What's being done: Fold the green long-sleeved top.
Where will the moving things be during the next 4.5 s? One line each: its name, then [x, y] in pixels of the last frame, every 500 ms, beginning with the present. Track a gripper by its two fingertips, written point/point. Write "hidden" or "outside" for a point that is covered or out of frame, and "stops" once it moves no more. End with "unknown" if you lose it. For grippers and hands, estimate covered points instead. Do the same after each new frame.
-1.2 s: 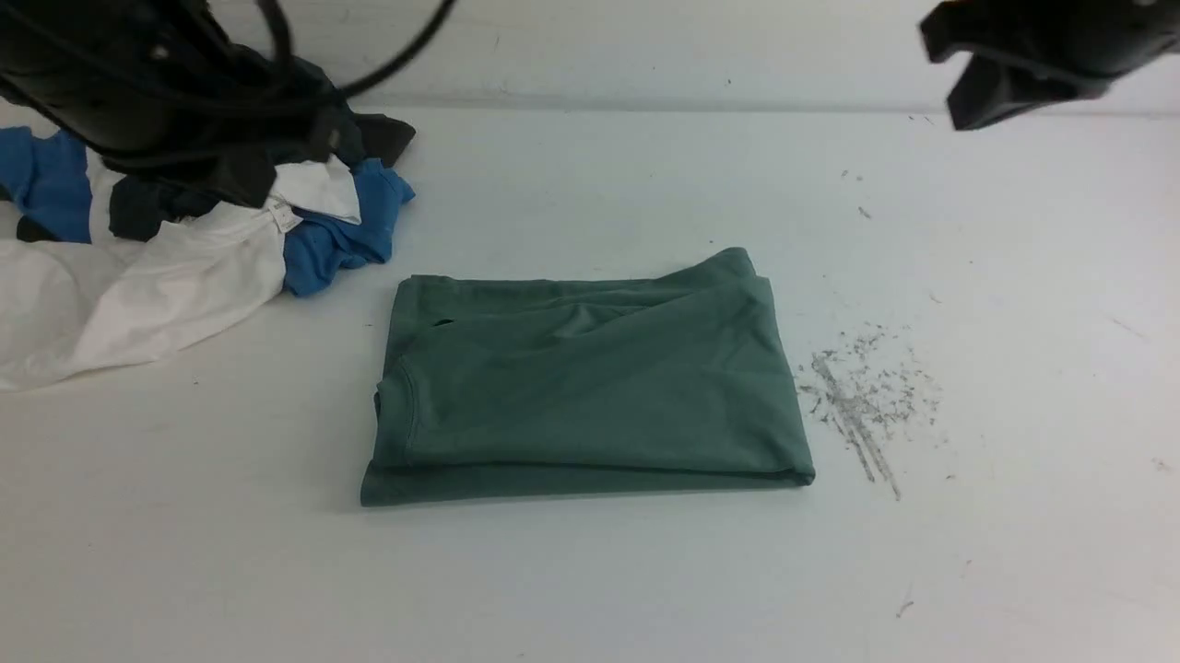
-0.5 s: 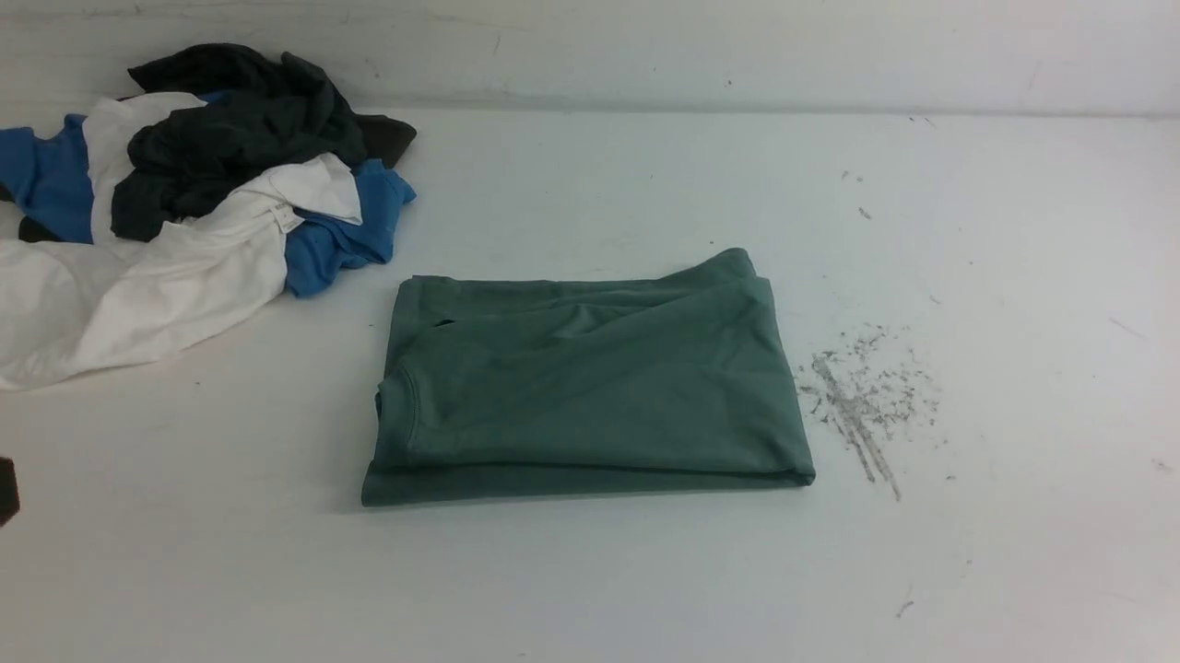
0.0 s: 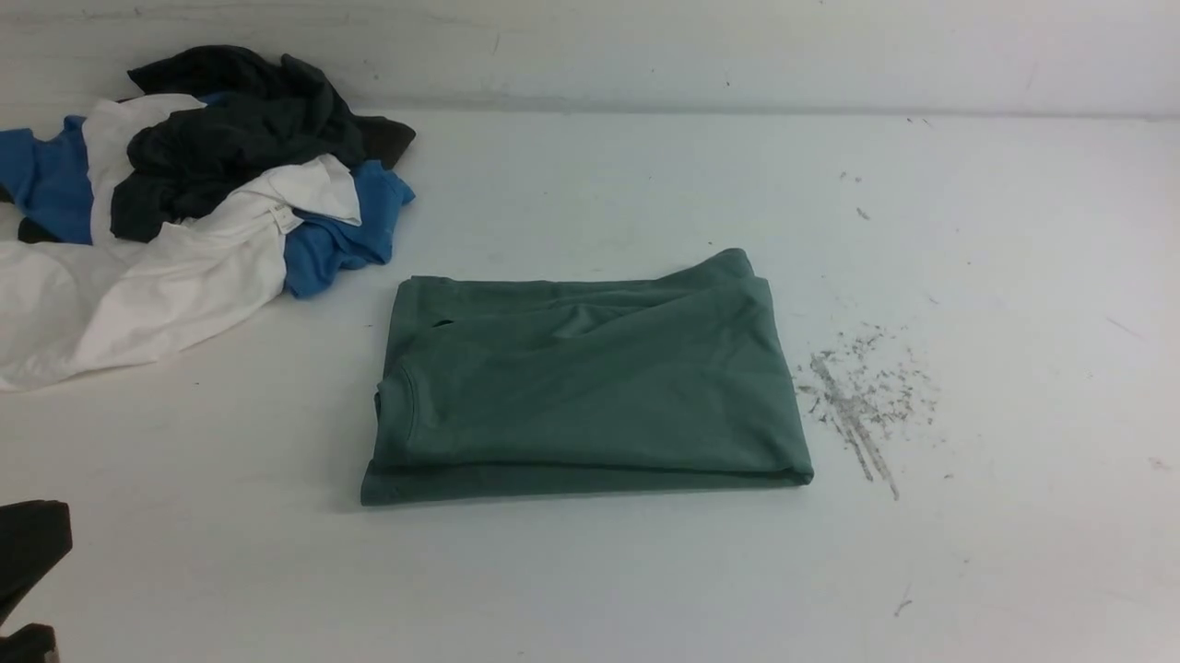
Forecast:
robot's left gripper: [53, 527]/[53, 527] [53, 527]/[53, 527] [6, 593]/[6, 593] outside stops

